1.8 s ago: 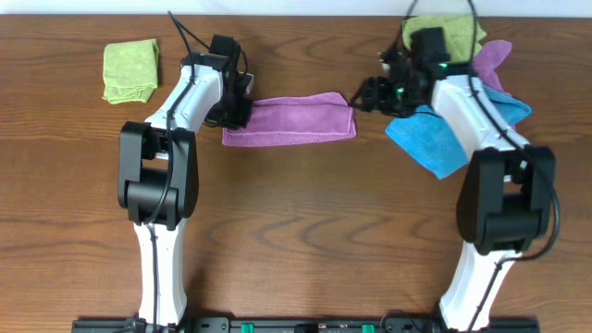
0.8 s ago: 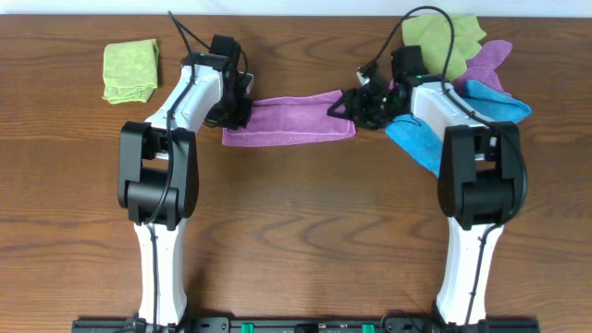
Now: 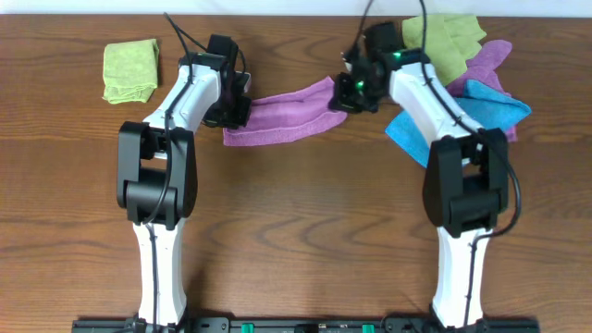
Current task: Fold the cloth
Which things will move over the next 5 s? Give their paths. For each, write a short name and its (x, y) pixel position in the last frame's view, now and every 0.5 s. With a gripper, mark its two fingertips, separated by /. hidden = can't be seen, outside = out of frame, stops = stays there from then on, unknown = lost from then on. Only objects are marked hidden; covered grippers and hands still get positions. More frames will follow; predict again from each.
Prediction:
purple cloth: (286, 117) (274, 118) (266, 116) (258, 114) (251, 117) (249, 119) (249, 119) stops
robot's left gripper: (237, 126)/(238, 126) (246, 126)/(247, 126) (242, 116)/(242, 116) (168, 60)/(169, 60) (125, 59)/(126, 59) (123, 58)/(124, 58) (123, 58)/(124, 58) (122, 58)/(123, 58) (116, 61)/(117, 61) (174, 122)/(184, 121) (170, 160)/(188, 158)
robot's right gripper: (329, 104)/(329, 104) (289, 109)/(289, 109) (300, 105)/(300, 105) (282, 89)/(282, 89) (260, 107)/(260, 107) (254, 117)/(254, 117) (247, 119)/(247, 119) (225, 131)/(249, 119) (234, 116)/(259, 106) (333, 84)/(383, 68) (454, 163)/(529, 152)

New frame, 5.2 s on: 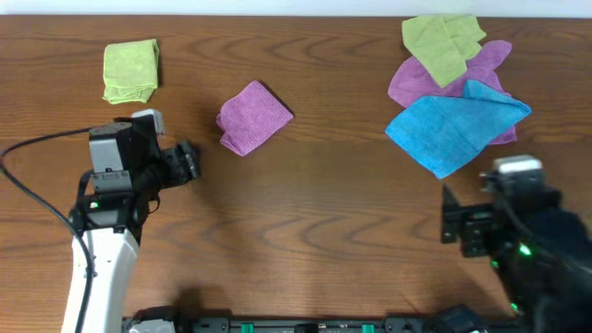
purple cloth: (253, 117) (253, 117) (253, 117) (265, 103) (251, 71) (164, 31) (102, 18) (110, 27) (118, 35) (127, 48) (129, 62)
robot's left gripper: (165, 155)/(199, 147) (207, 144)/(232, 128) (230, 139)/(248, 119) (244, 110)/(249, 105) (251, 49)/(252, 49) (106, 31)/(106, 30) (80, 10)/(80, 10) (98, 46)/(98, 45) (100, 45)/(100, 44) (108, 54)/(108, 53) (109, 86)/(107, 79)
robot's right gripper: (443, 184)/(511, 175) (416, 175)/(477, 167) (413, 173)/(473, 168) (411, 171)/(470, 170) (411, 172)/(470, 171) (409, 170)/(467, 170) (398, 158)/(453, 160) (395, 156)/(449, 162) (394, 154)/(447, 161) (391, 155)/(443, 161) (389, 154)/(441, 161)

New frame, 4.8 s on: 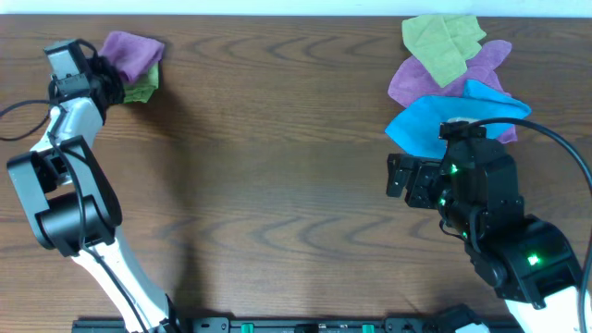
purple cloth: (130, 56) (128, 71) stops
robot's left gripper: (112, 71)/(112, 70) (115, 101)/(107, 63) (115, 87)/(115, 50) (119, 88)/(120, 52) (110, 127)/(115, 91) (69, 118)/(97, 87) (78, 104)/(124, 85) (80, 112)/(137, 103) (116, 157)/(179, 169) (131, 184)/(184, 186) (131, 194)/(182, 192)
robot's right gripper: (390, 155)/(442, 161) (388, 151)/(441, 157) (388, 148)/(440, 155) (384, 150)/(435, 156) (383, 145)/(434, 150) (394, 145)/(447, 153) stops

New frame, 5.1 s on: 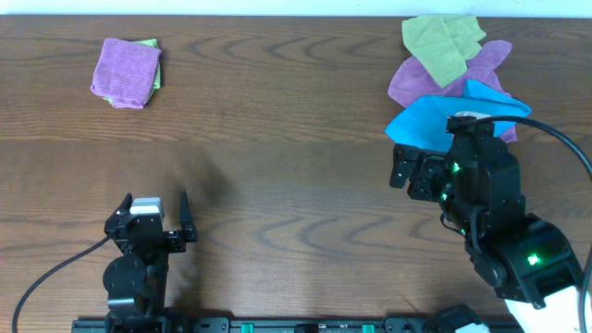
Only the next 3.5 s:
robot's right gripper: (396, 145)/(449, 153) (396, 145)/(449, 153) (396, 145)/(449, 153) (396, 145)/(450, 153) (451, 157)/(511, 169) (429, 198)/(483, 202) (423, 206)/(474, 209) (423, 206)/(474, 208)

